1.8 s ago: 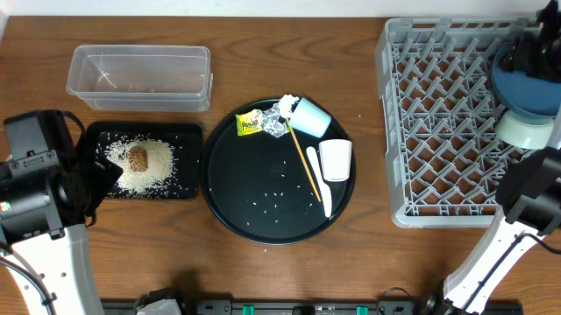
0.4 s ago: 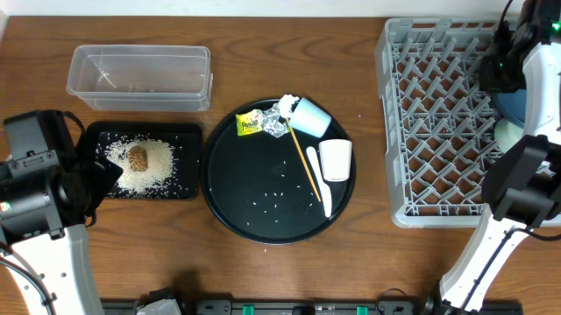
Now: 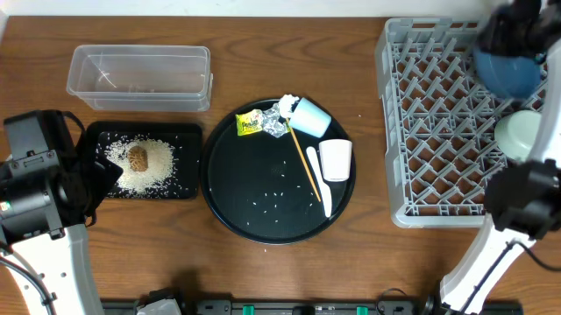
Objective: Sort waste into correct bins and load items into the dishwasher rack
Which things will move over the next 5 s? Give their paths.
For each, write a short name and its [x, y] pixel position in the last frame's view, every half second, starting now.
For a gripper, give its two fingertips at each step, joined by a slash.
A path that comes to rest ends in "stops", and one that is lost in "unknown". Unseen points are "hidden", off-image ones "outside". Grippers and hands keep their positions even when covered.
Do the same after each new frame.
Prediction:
dark blue bowl: [508, 61] [460, 40] [460, 48] [465, 48] [470, 52] [481, 54] [474, 52] [464, 54] [471, 62] [479, 69] [484, 73]
right gripper: [478, 43]/[484, 51] [448, 22]/[457, 26] [451, 31]/[459, 34] [460, 30]/[468, 33] [466, 32]/[474, 35] [476, 33]/[484, 36] [475, 26]/[483, 31] [472, 24]/[479, 29] [476, 29]/[484, 33] outside [521, 18]/[524, 28]

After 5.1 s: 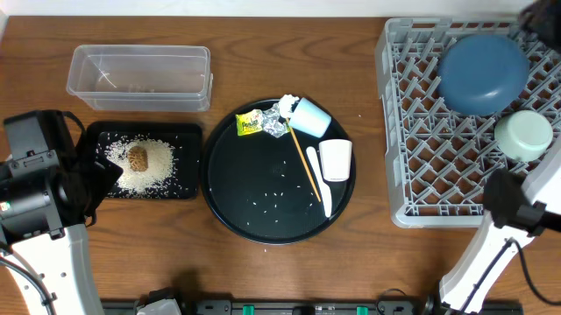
left gripper: [122, 169]/[117, 176] [122, 169]/[117, 176] [122, 169]/[117, 176] [122, 169]/[117, 176] [122, 169]/[117, 176] [122, 169]/[117, 176] [133, 167]/[129, 174] [190, 159]/[188, 166] [244, 151]/[242, 158] [297, 142]/[293, 150] [341, 136]/[336, 146]
right gripper: [521, 18]/[524, 28] [407, 13]/[412, 37] [458, 66]/[456, 88] [446, 84]/[444, 102] [462, 95]/[459, 108] [479, 97]/[474, 109] stops

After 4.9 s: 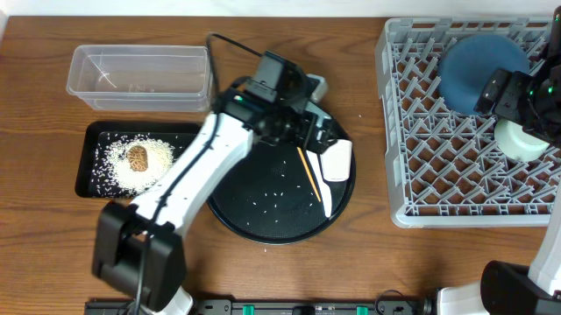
pale pink cup: [336, 160] [336, 160] [335, 162] [334, 166] [333, 170] [333, 172] [329, 169] [329, 153] [331, 157] [331, 146] [292, 102]
left gripper: [338, 136]/[334, 144] [351, 139]/[343, 151] [354, 145]/[343, 157] [349, 153]/[335, 164] [345, 160]/[328, 171] [338, 165]/[325, 173] [337, 167]/[326, 171] [337, 152]/[328, 157] [335, 158]/[325, 162] [329, 146]/[318, 151] [287, 99]/[276, 105]
right gripper: [481, 98]/[477, 109] [481, 98]/[477, 109] [481, 98]/[477, 109] [481, 98]/[477, 109] [481, 98]/[477, 109] [481, 98]/[477, 109] [481, 98]/[477, 109] [481, 98]/[477, 109] [478, 96]/[473, 108] [422, 94]/[434, 108] [380, 81]/[395, 102]

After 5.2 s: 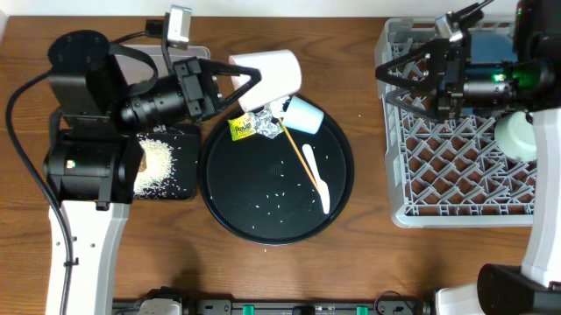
pale pink cup: [266, 79] [284, 103] [310, 109] [336, 113] [361, 117] [366, 112] [366, 110] [366, 108] [366, 101] [376, 84] [421, 45]
left gripper: [260, 74]/[249, 81] [277, 91]/[267, 99] [303, 100]/[294, 107] [330, 102]/[319, 110] [356, 104]/[345, 113] [359, 99]/[348, 107] [359, 97]/[348, 106] [359, 94]/[347, 107] [362, 80]/[344, 110] [311, 55]/[309, 81] [263, 105]/[254, 138]
right gripper: [376, 73]/[386, 97] [371, 85]/[365, 116] [374, 88]/[365, 120] [371, 90]/[367, 124] [367, 92]/[370, 128] [365, 94]/[367, 128] [363, 97]/[367, 127] [362, 95]/[367, 125] [363, 88]/[368, 117] [376, 72]/[380, 101] [421, 37]/[426, 68]

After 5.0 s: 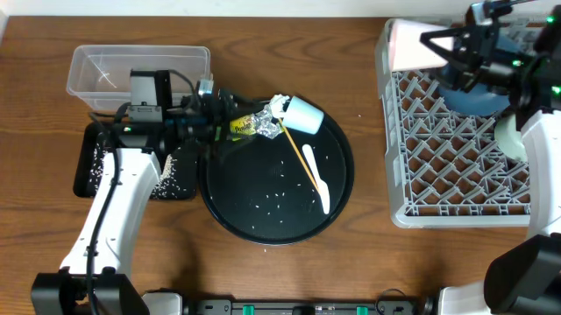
pale pink cup: [421, 45] [458, 32] [485, 75] [513, 115] [509, 136] [499, 149] [495, 155] stops
left gripper: [263, 105]/[254, 138] [254, 136]/[235, 163] [251, 141]/[230, 166] [250, 142]/[227, 167] [250, 143]/[227, 167] [250, 143]/[227, 167] [250, 143]/[227, 167] [256, 135]/[238, 154] [270, 116]/[263, 127] [288, 102]/[283, 121] [293, 112]/[287, 121]
right gripper: [421, 37]/[426, 68] [459, 24]/[458, 55] [484, 65]/[489, 92] [509, 102]/[520, 125] [502, 122]/[518, 142] [493, 130]/[515, 150] [489, 125]/[517, 150] [452, 120]/[476, 141] [387, 123]/[390, 128] [369, 141]/[370, 145] [368, 144]/[369, 148]

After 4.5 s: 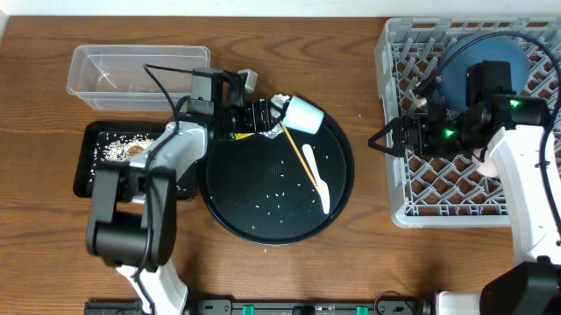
light blue cup: [302, 116] [304, 120] [306, 125] [307, 128] [307, 127] [305, 126] [303, 121] [302, 114] [323, 118] [336, 120] [340, 113]
yellow foil wrapper: [255, 124] hidden hidden hidden hidden hidden hidden [248, 133] stops
left gripper: [288, 102]/[283, 121] [293, 112]/[287, 121] [298, 121]/[291, 122] [301, 127]/[293, 123] [305, 124]/[297, 124] [308, 121]/[298, 125] [304, 115]/[294, 121] [298, 107]/[288, 114] [315, 106]/[305, 114] [328, 106]/[318, 115] [331, 100]/[321, 109]
right gripper: [369, 141]/[370, 145] [368, 144]/[369, 148] [367, 147]/[368, 151] [366, 149]/[367, 153] [366, 149]/[367, 153] [366, 149]/[367, 154] [365, 137]/[366, 146] [365, 116]/[366, 133] [376, 106]/[367, 134] [378, 89]/[369, 123] [366, 83]/[363, 122]

